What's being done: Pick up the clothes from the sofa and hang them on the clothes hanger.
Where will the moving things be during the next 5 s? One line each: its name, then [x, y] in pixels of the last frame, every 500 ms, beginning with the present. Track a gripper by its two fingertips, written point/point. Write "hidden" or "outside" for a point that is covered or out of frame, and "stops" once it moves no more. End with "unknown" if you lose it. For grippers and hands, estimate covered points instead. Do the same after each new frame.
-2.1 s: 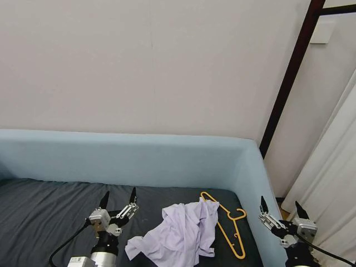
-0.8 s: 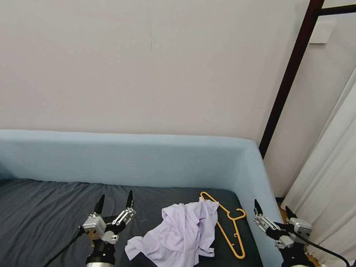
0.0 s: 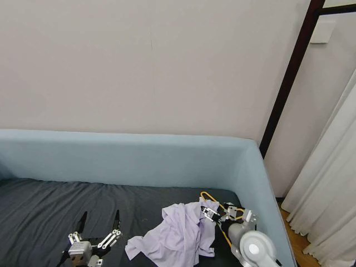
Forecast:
lavender shirt: [178, 234] [178, 234] [178, 234] [178, 234] [178, 233] [188, 214] [202, 189] [212, 160] [223, 133] [197, 201] [191, 216]
robot's left gripper: [90, 214]/[119, 211] [58, 223]/[89, 217] [58, 218]/[89, 212] [59, 216]/[91, 210] [56, 218]/[88, 212] [57, 215]/[88, 209] [60, 215]/[91, 209] [53, 213]/[86, 206] [51, 211]/[83, 204] [20, 225]/[54, 216] [16, 226]/[50, 216]
robot's right gripper: [220, 217]/[204, 207] [210, 210]/[195, 202] [217, 217]/[201, 212] [213, 222]/[206, 221] [211, 216]/[211, 216] [211, 160]/[210, 160] [226, 101]/[226, 101] [244, 55]/[244, 55] [243, 48]/[243, 48] [173, 169]/[173, 169] [145, 225]/[143, 226]

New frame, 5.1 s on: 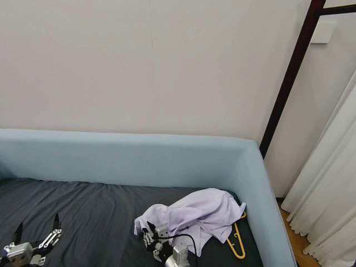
lavender shirt: [190, 219] [181, 226] [180, 226] [180, 226] [180, 226] [179, 226] [178, 223] [175, 211] [174, 212] [171, 210] [169, 199]
robot's left gripper: [21, 225]/[54, 216] [34, 220]/[65, 211] [35, 222]/[66, 214] [34, 225]/[66, 217] [33, 225]/[66, 217] [34, 223]/[66, 215] [41, 221]/[71, 214] [94, 221]/[118, 226] [125, 233]/[147, 240] [133, 228]/[146, 233] [138, 228]/[140, 229]
robot's right gripper: [147, 223]/[143, 225] [187, 217]/[171, 223] [226, 222]/[211, 234] [225, 230]/[212, 242] [221, 234]/[216, 239] [220, 238]/[220, 238] [208, 204]/[208, 204] [190, 157]/[190, 157] [182, 157]/[182, 157] [180, 157]/[180, 157] [181, 154]/[181, 154]

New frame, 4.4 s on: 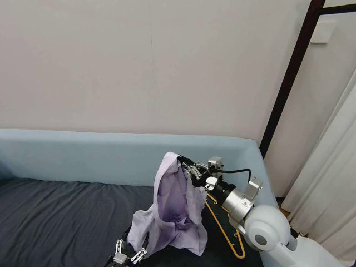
lavender shirt: [171, 212] [169, 201] [168, 190] [163, 181] [166, 212] [161, 217] [166, 212] stops
robot's left gripper: [131, 228]/[147, 234] [138, 229]/[143, 231] [123, 205]/[123, 205] [86, 159]/[86, 159] [139, 214]/[139, 214] [124, 223]/[133, 229] [133, 216]/[153, 228] [129, 215]/[152, 220] [123, 214]/[148, 220] [136, 217]/[159, 221] [125, 219]/[148, 222]
robot's right gripper: [180, 157]/[180, 157] [180, 155]/[180, 155] [200, 129]/[200, 129] [214, 76]/[214, 76] [165, 155]/[165, 155] [164, 152]/[163, 152] [171, 147]/[171, 147] [172, 148]/[172, 148] [175, 147]/[175, 147] [174, 148]/[174, 148] [176, 150]/[176, 150]

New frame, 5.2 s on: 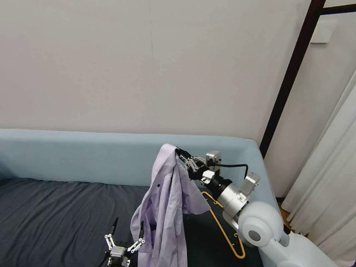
lavender shirt: [168, 213] [168, 214] [169, 214] [162, 208] [154, 199] [156, 187] [158, 176] [159, 174] [159, 172] [158, 171] [156, 191]
robot's left gripper: [118, 219]/[141, 223] [132, 221]/[153, 224] [141, 225]/[150, 227] [137, 222]/[137, 222] [106, 165]/[106, 165] [87, 107]/[87, 107] [98, 121]/[98, 121] [92, 91]/[92, 91] [89, 96]/[89, 96] [87, 117]/[87, 117] [98, 153]/[98, 154]
robot's right gripper: [177, 149]/[177, 149] [176, 151]/[176, 151] [177, 151]/[177, 151] [178, 150]/[178, 150] [195, 133]/[195, 133] [208, 103]/[208, 103] [207, 113]/[207, 113] [225, 87]/[225, 87] [228, 89]/[228, 89] [215, 121]/[215, 121] [200, 149]/[200, 149]

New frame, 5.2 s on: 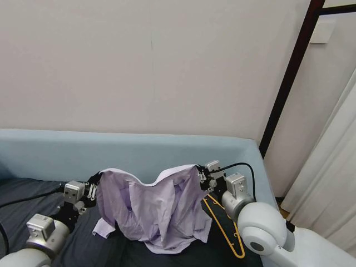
lavender shirt: [156, 209] [153, 218] [148, 219] [146, 220] [146, 219] [145, 219] [145, 219] [145, 218] [142, 215] [142, 215] [144, 217]
orange clothes hanger: [226, 224] [226, 224] [226, 224] [226, 224] [226, 224] [226, 224] [224, 220] [214, 206] [185, 201] [167, 203] [165, 201]
robot's left gripper: [99, 173]/[100, 174] [104, 185]/[105, 185] [98, 182]/[98, 182] [97, 182]/[97, 182] [95, 179]/[95, 179] [94, 179]/[94, 179] [95, 180]/[95, 180] [94, 179]/[94, 179] [89, 168]/[89, 168] [96, 170]/[96, 170] [101, 172]/[101, 172]
robot's right gripper: [198, 166]/[198, 166] [194, 173]/[193, 173] [212, 199]/[202, 201] [236, 213]/[219, 217] [245, 221]/[227, 222] [242, 227]/[231, 227] [236, 229]/[235, 229] [228, 205]/[227, 205] [210, 201]/[209, 201] [181, 201]/[180, 202] [188, 202]/[188, 202]

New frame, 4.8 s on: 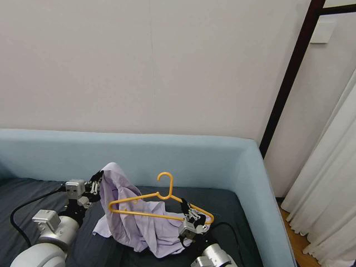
lavender shirt: [144, 217] [144, 218] [145, 213] [146, 210] [144, 212] [142, 216] [141, 215] [137, 211] [138, 204] [142, 204] [136, 210]
orange clothes hanger: [162, 202] [170, 199] [167, 190] [163, 183] [156, 184] [155, 184] [147, 185] [141, 186] [151, 176] [153, 172] [144, 179]
robot's left gripper: [101, 172]/[101, 172] [109, 176]/[109, 176] [136, 194]/[136, 194] [148, 202]/[148, 202] [143, 191]/[143, 191] [138, 191]/[138, 191] [143, 196]/[143, 196] [147, 201]/[147, 201] [126, 199]/[133, 203] [112, 168]/[127, 186] [93, 158]/[103, 181]
robot's right gripper: [183, 201]/[182, 202] [189, 199]/[188, 200] [182, 203]/[181, 203] [181, 182]/[180, 183] [177, 184]/[176, 185] [187, 175]/[187, 176] [170, 183]/[170, 184] [165, 183]/[164, 184] [176, 170]/[175, 171] [179, 169]/[178, 170] [168, 176]/[168, 177]

